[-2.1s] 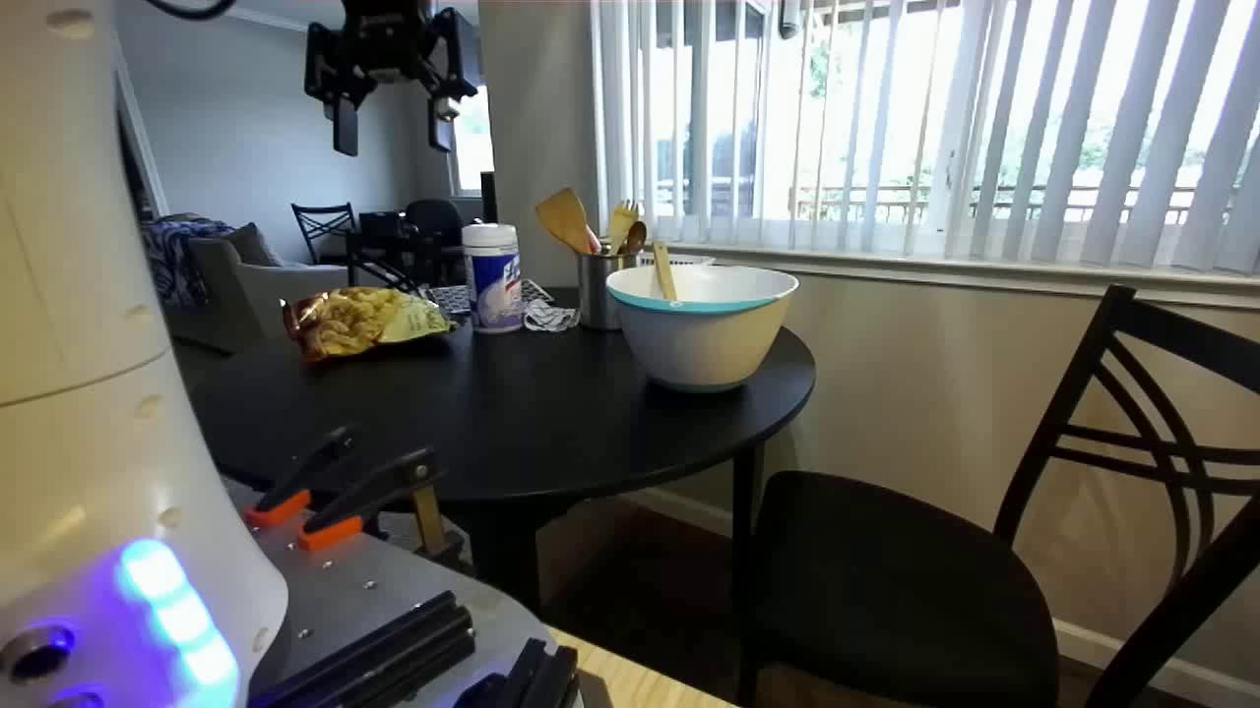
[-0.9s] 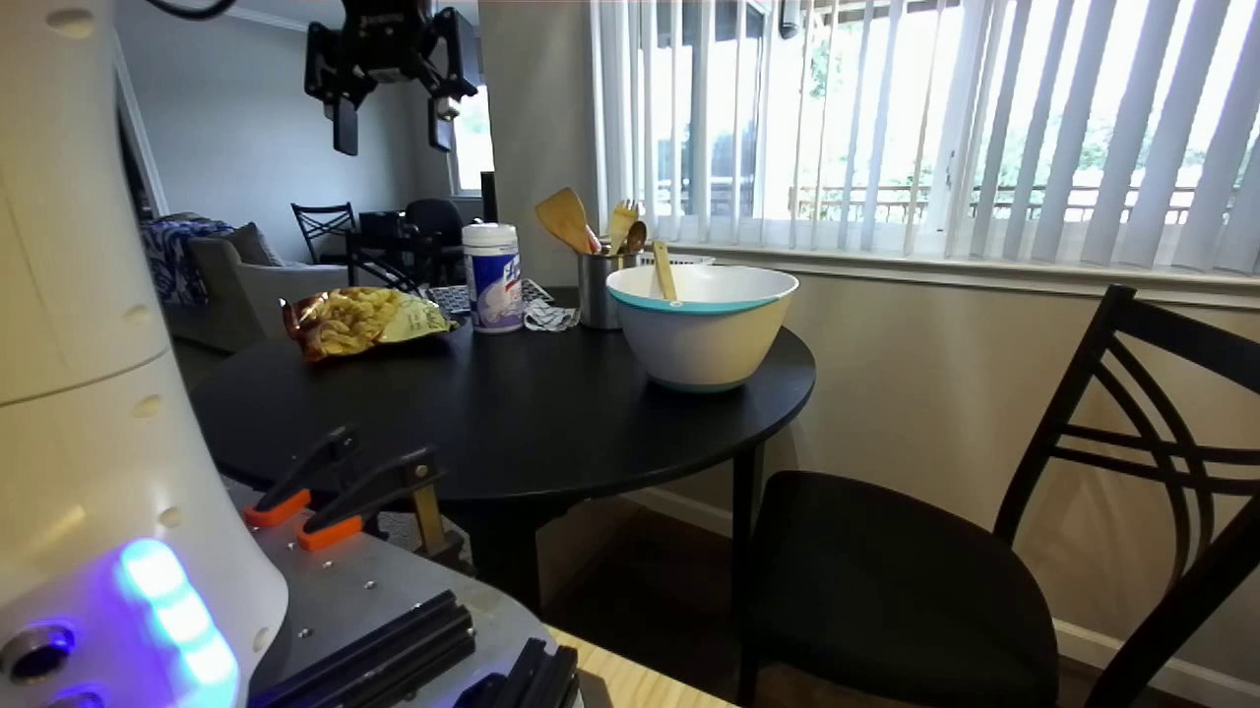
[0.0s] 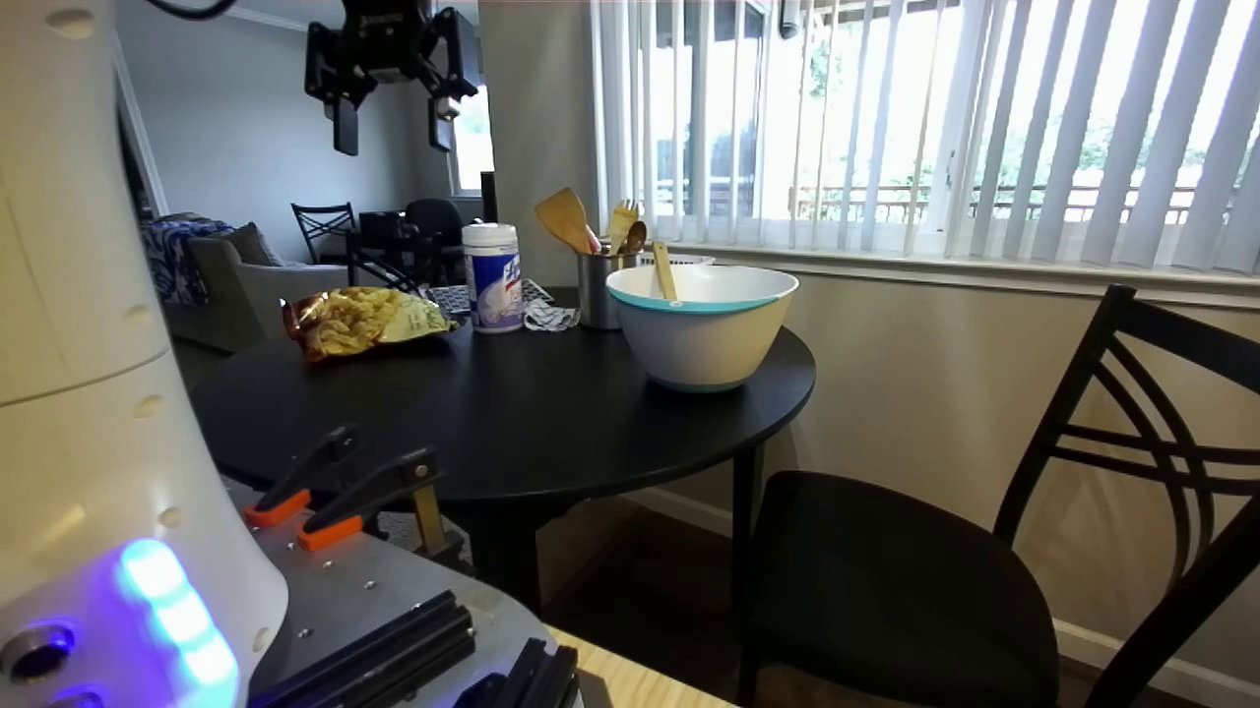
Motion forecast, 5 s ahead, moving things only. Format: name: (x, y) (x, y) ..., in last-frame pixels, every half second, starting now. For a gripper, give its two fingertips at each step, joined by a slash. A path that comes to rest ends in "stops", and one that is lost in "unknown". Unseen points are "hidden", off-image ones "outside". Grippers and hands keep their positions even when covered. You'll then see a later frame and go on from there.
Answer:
gripper: (438, 149)/(353, 154) (470, 145)/(389, 152) (519, 124)/(448, 145) (546, 119)/(483, 151) (551, 127)/(490, 160) (571, 122)/(515, 155) (587, 159)/(542, 186) (573, 189)/(541, 213) (579, 201)/(556, 223) (598, 193)/(577, 213) (585, 201)/(561, 219)

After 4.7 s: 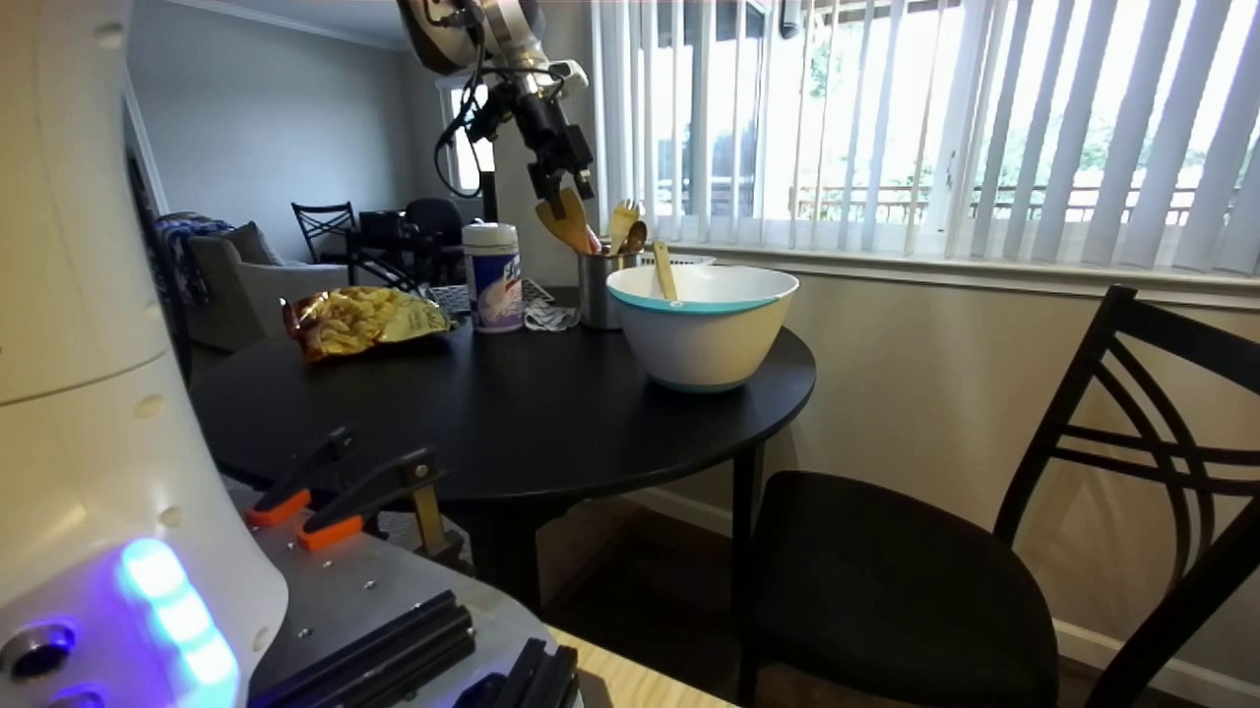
gripper: (588, 198)/(565, 217) (585, 200)/(562, 219) (603, 205)/(587, 225) (615, 241)/(609, 254) (636, 238)/(634, 250) (645, 239)/(644, 250) (658, 250)/(656, 259) (667, 254)/(665, 264) (672, 258)/(670, 262) (666, 233)/(665, 234) (669, 226)/(669, 228)

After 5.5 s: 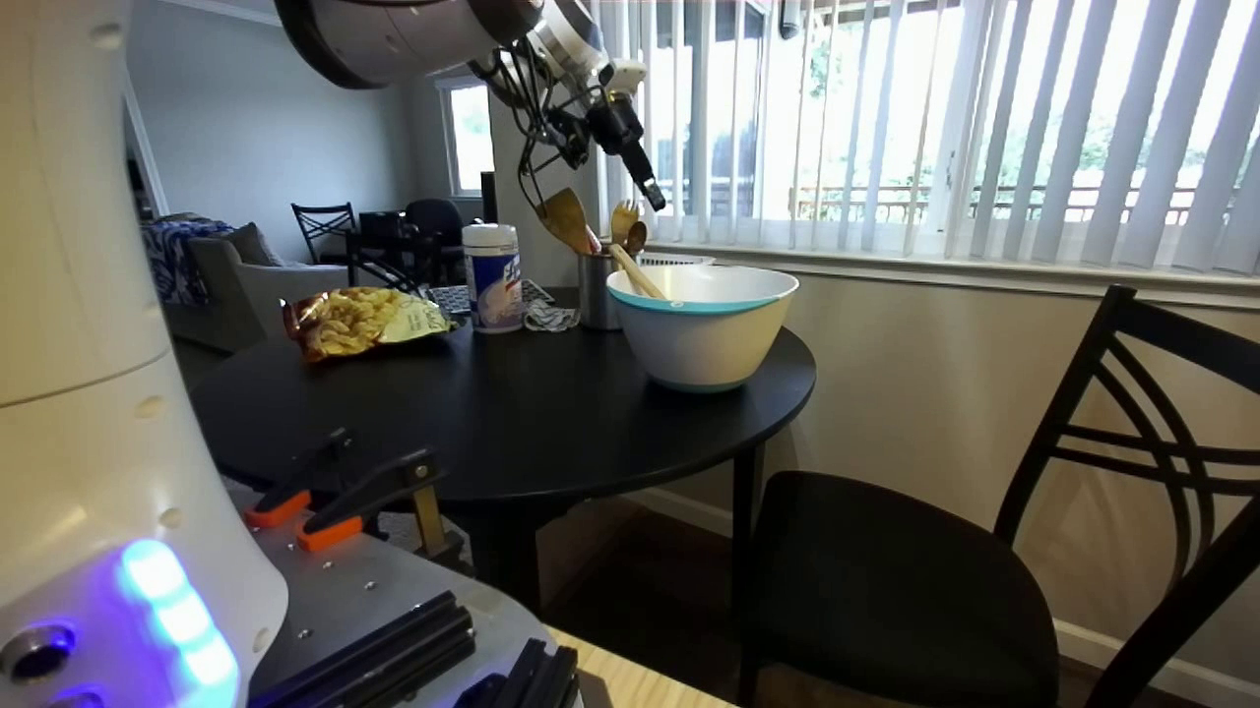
gripper: (661, 203)/(663, 207) (651, 194)/(654, 202) (614, 188)/(609, 205) (614, 216)/(598, 234) (651, 217)/(630, 240) (661, 207)/(634, 236) (662, 198)/(632, 229) (654, 195)/(625, 230) (608, 186)/(579, 222) (599, 227)/(569, 256) (631, 242)/(602, 267)

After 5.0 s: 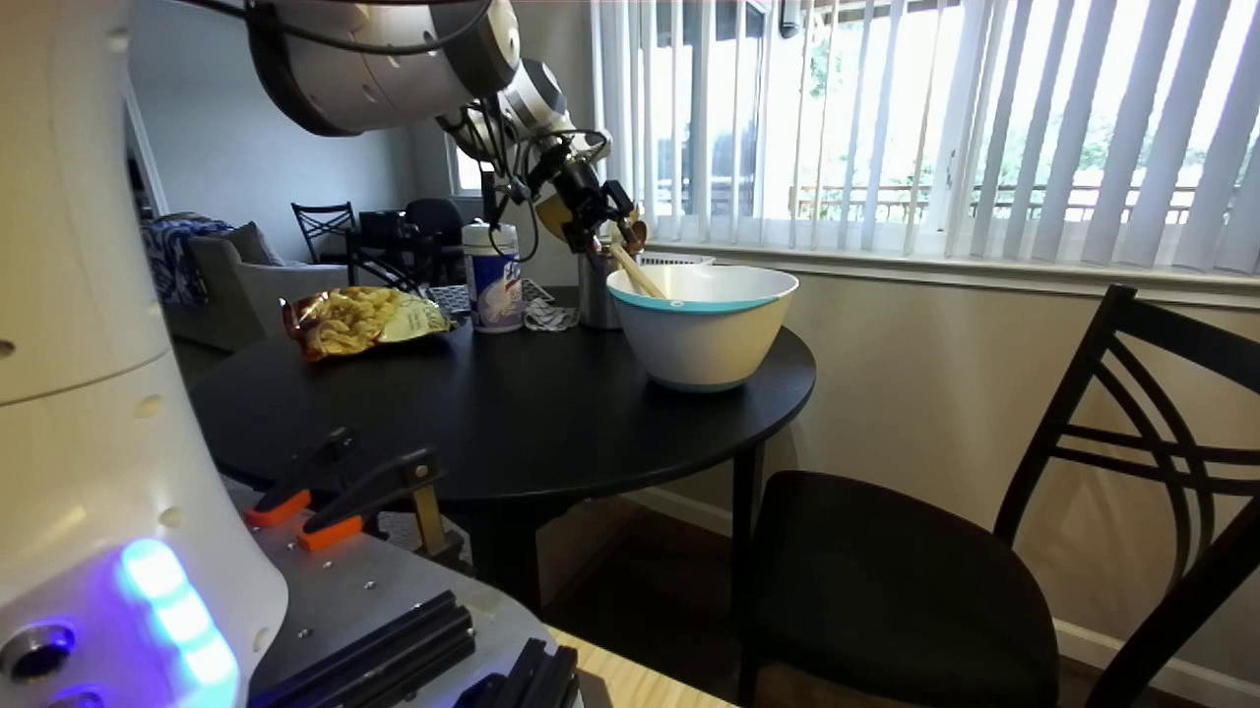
light wooden spoon: (667, 307) (667, 307) (667, 307) (667, 307) (667, 307) (667, 307) (667, 307) (668, 307) (675, 303) (685, 291) (683, 271)
gripper: (631, 242)/(602, 267) (641, 231)/(614, 257) (650, 229)/(624, 257) (649, 228)/(625, 258) (650, 227)/(622, 258) (652, 225)/(622, 258) (644, 227)/(614, 262) (637, 241)/(618, 262) (631, 251)/(627, 255) (635, 246)/(631, 250) (641, 204)/(638, 209)

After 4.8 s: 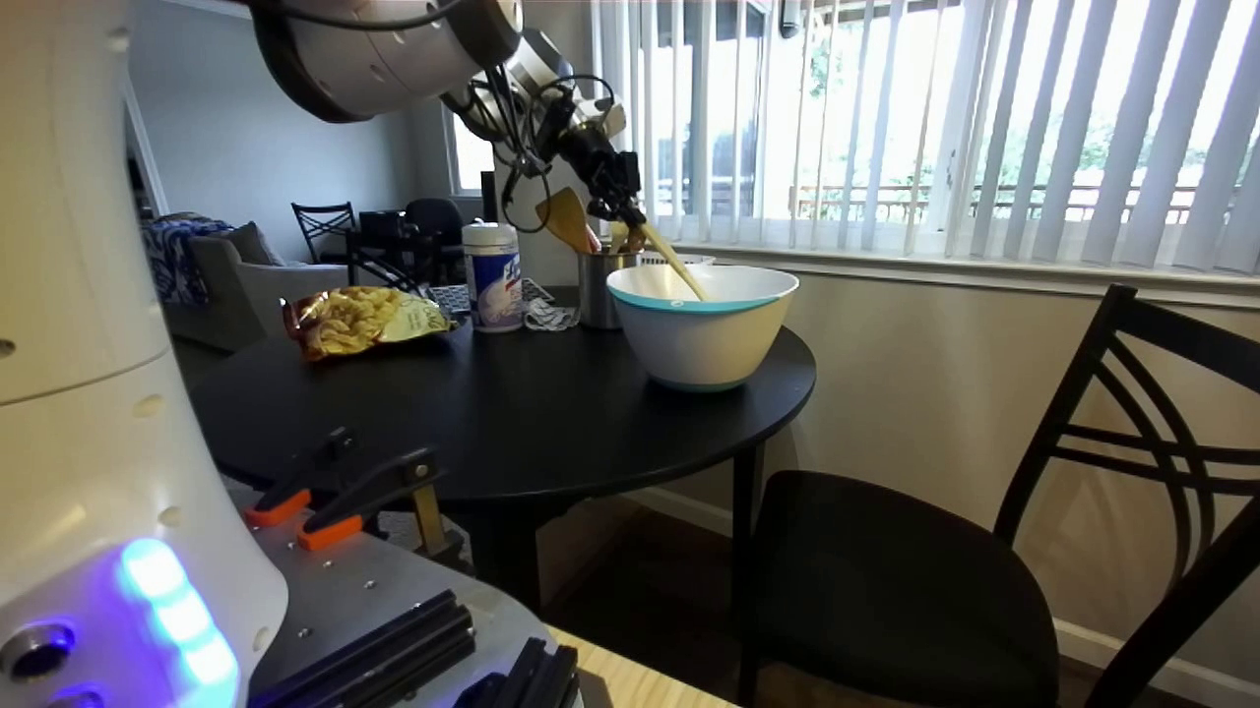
light wooden spoon: (691, 283) (671, 256) (638, 254) (657, 255) (677, 257) (692, 261) (705, 265) (707, 254) (726, 249) (711, 248) (692, 249)
gripper: (641, 224)/(638, 229) (635, 184)/(632, 189) (618, 186)/(616, 189) (627, 180)/(626, 182) (653, 191)/(653, 192) (684, 205)/(685, 205) (696, 203)/(698, 204) (695, 192)/(696, 193) (710, 185)/(712, 186) (730, 191)/(732, 191) (711, 199)/(711, 199)

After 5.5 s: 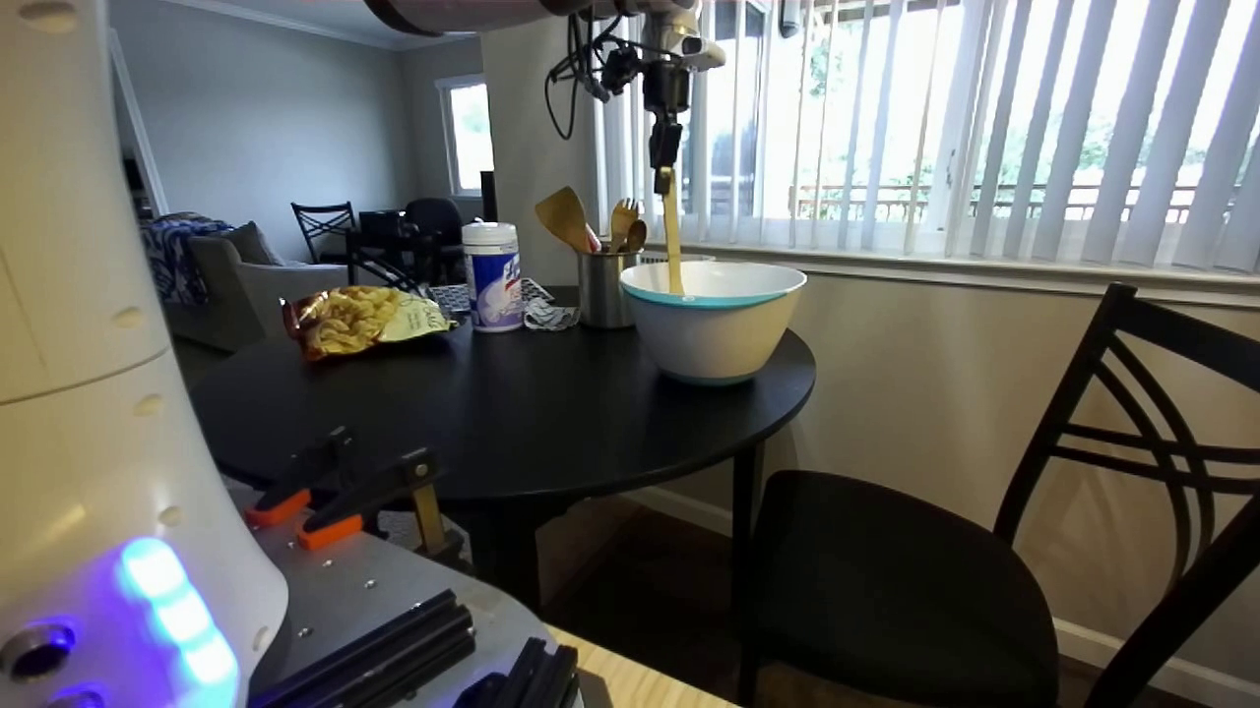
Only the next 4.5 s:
light wooden spoon: (673, 250) (660, 252) (667, 259) (679, 265) (703, 258) (714, 247) (683, 237) (650, 227) (640, 226) (632, 224)
white bowl with blue rim: (713, 321) (713, 321) (710, 321) (705, 321) (705, 321) (705, 321) (700, 320) (695, 319) (684, 316) (675, 313)
gripper: (663, 194)/(661, 195) (650, 194)/(648, 195) (659, 199)/(660, 200) (677, 199)/(679, 201) (705, 197)/(709, 199) (714, 190)/(719, 191) (664, 186)/(667, 187) (632, 166)/(634, 167) (625, 165)/(626, 165) (618, 169)/(619, 169)

